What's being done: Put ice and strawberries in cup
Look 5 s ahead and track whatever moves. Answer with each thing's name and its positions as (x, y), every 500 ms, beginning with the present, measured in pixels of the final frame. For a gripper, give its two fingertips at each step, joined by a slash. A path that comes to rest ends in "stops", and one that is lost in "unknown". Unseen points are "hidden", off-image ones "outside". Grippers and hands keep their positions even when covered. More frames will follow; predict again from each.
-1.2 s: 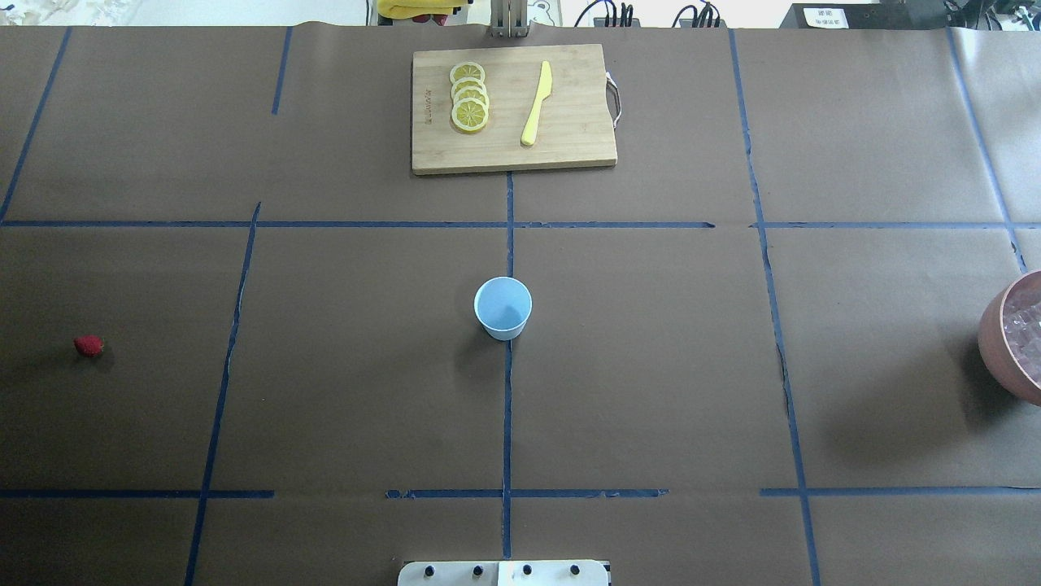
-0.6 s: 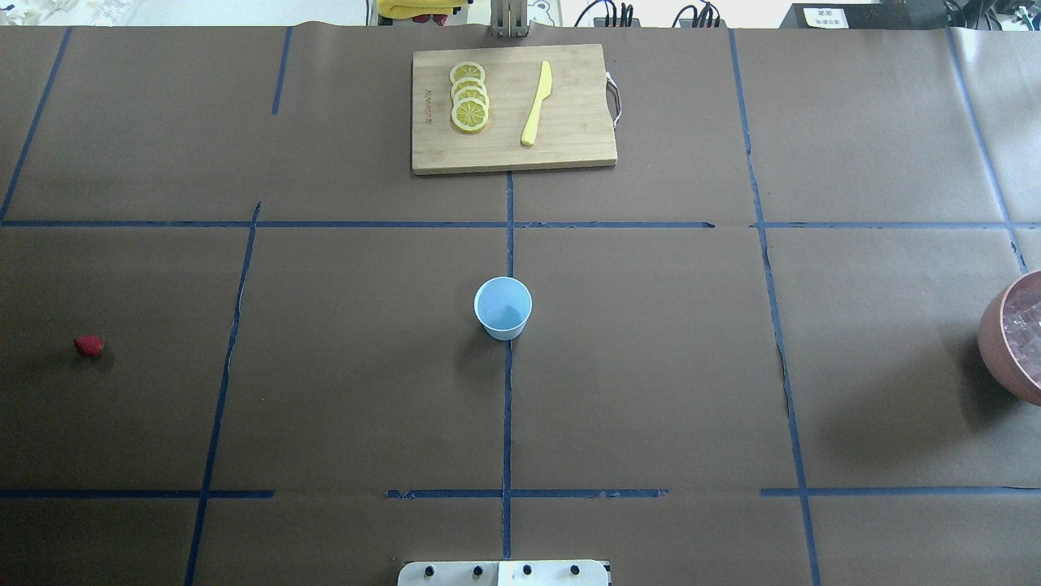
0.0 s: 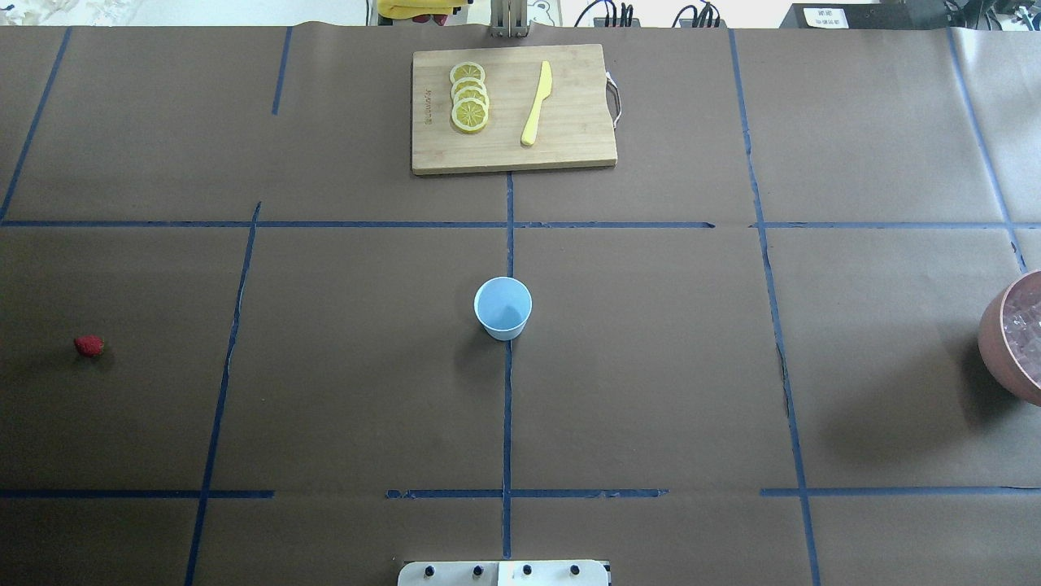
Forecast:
clear ice cube: hidden hidden hidden hidden hidden hidden hidden hidden (996, 304) (862, 274) (672, 251)
right gripper: outside outside outside (1030, 334)/(1039, 343) (1030, 339)/(1039, 349) (1030, 345)/(1039, 354) (1031, 347)/(1039, 356) outside (978, 300)/(997, 311) (845, 269)/(862, 283) (657, 247)/(673, 261)

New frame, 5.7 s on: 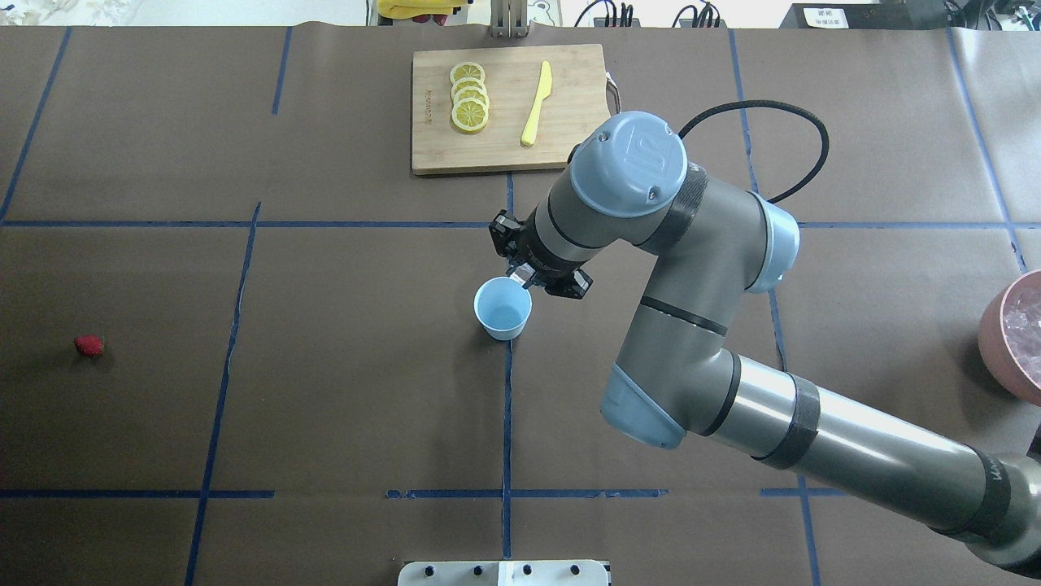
clear ice cube: (520, 275) (512, 310) stops
right gripper: (511, 270)/(527, 285) (493, 280)/(526, 307) (487, 274)/(527, 307) (608, 240)/(653, 274) (891, 281)/(945, 294) (1010, 310)/(1028, 321) outside outside outside outside outside

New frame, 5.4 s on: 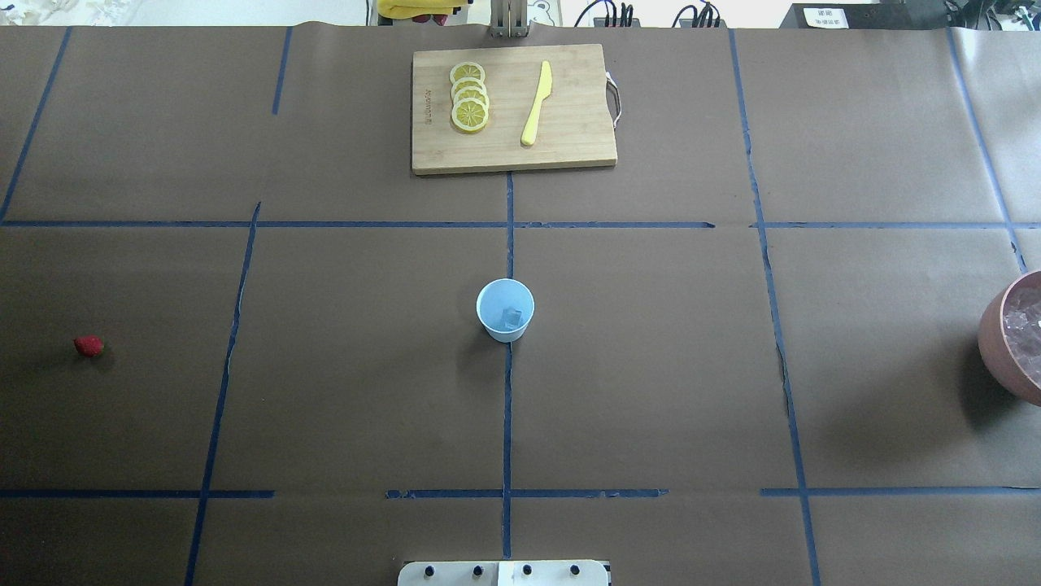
clear ice cube: hidden hidden hidden hidden (865, 290) (651, 293) (596, 300) (541, 307) (498, 313) stops
right gripper: outside outside outside outside (854, 285)/(879, 292) (636, 290)/(659, 301) (580, 290)/(612, 305) (525, 290)/(565, 308) (502, 279)/(552, 300) (596, 229)/(660, 252) (735, 198)/(808, 213)

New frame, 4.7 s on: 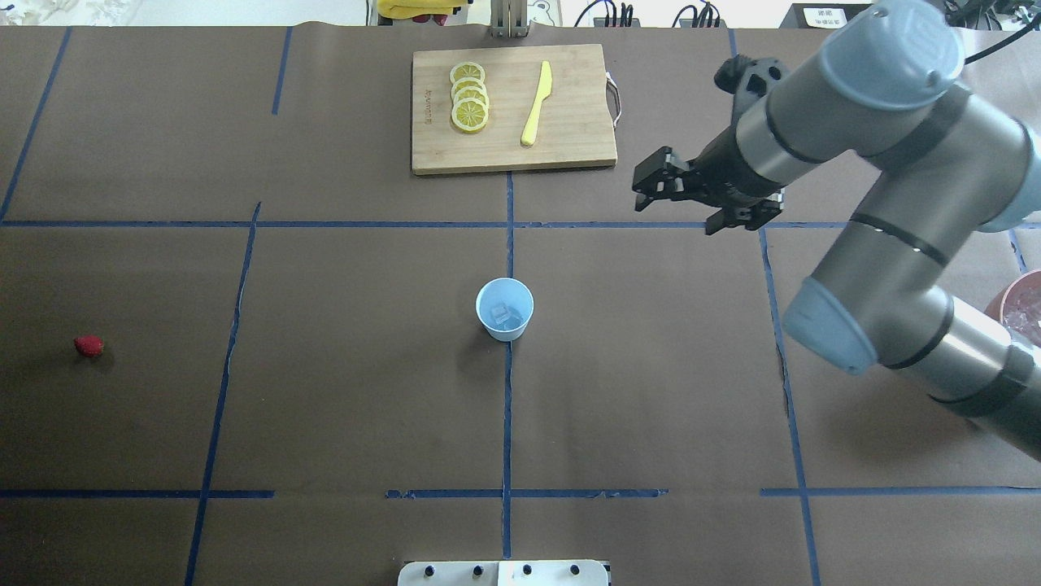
right gripper: (638, 207)/(708, 231) (813, 199)/(889, 204) (950, 219)/(1003, 223) (1007, 234)/(1039, 244) outside outside (1028, 298)/(1039, 309) (1029, 306)/(1039, 316) (1032, 315)/(1039, 324) (1036, 317)/(1039, 326) (1031, 303)/(1039, 312)

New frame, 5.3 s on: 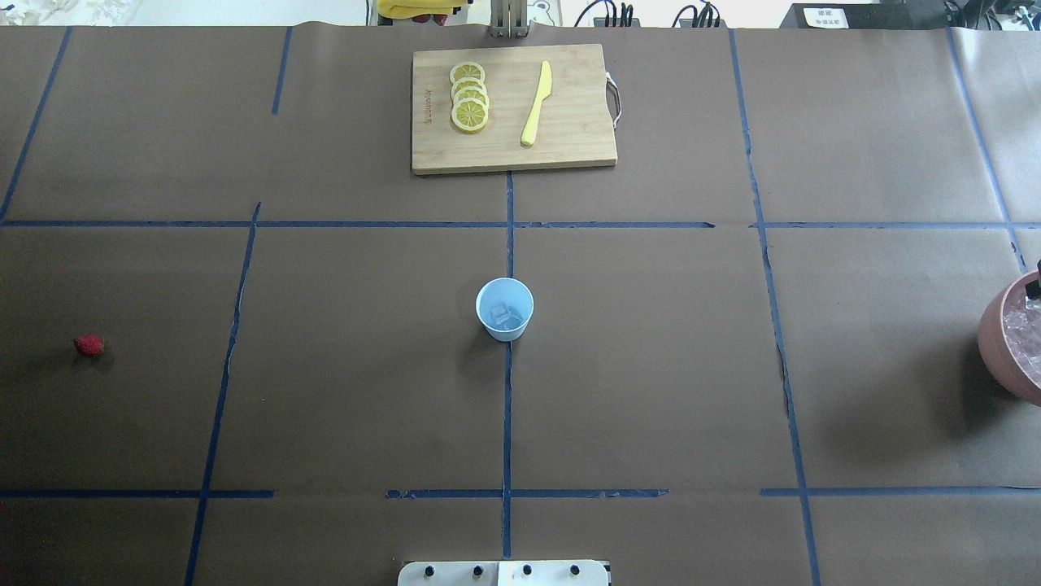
clear ice cube: (1035, 303) (845, 280) (661, 260) (565, 278) (504, 295) (500, 306) stops
red strawberry: (89, 347) (89, 347) (89, 347) (89, 347) (89, 347) (89, 347) (89, 347) (89, 347) (89, 347) hidden (208, 293)
left gripper: outside outside outside outside outside outside outside (111, 343)/(111, 329) (112, 348)/(114, 332) (105, 350)/(107, 336) (188, 312)/(192, 299)
right gripper: (1028, 295)/(1039, 304) (838, 271)/(854, 282) (653, 250)/(674, 262) (556, 271)/(577, 282) (494, 283)/(518, 297) (529, 270)/(562, 290) (669, 222)/(716, 248) (810, 173)/(870, 206) (855, 169)/(916, 200) stops

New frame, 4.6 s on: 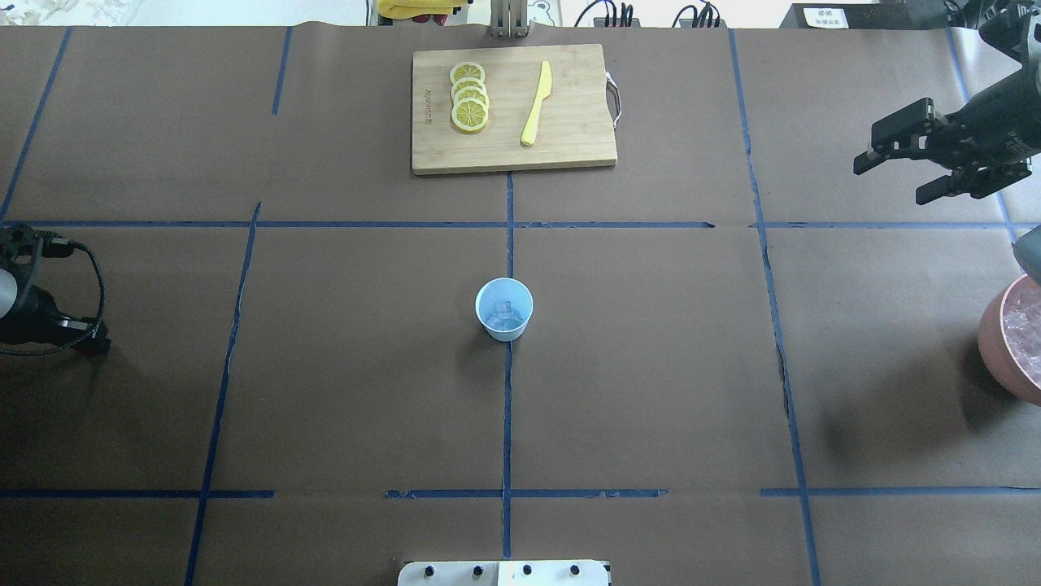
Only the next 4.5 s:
red strawberry: hidden (208, 293) (433, 309) (504, 305) (507, 311) (506, 319) stops
left gripper: (104, 350)/(106, 337) (205, 305)/(210, 292) (443, 312)/(446, 299) (513, 305)/(518, 293) (520, 297)/(524, 284) (523, 290)/(526, 274) (375, 259)/(377, 242) outside outside outside
right gripper: (856, 169)/(917, 200) (859, 169)/(920, 200) (887, 179)/(950, 209) (897, 185)/(961, 213) (900, 185)/(963, 212) (902, 184)/(964, 210) (982, 173)/(1013, 199) outside outside outside

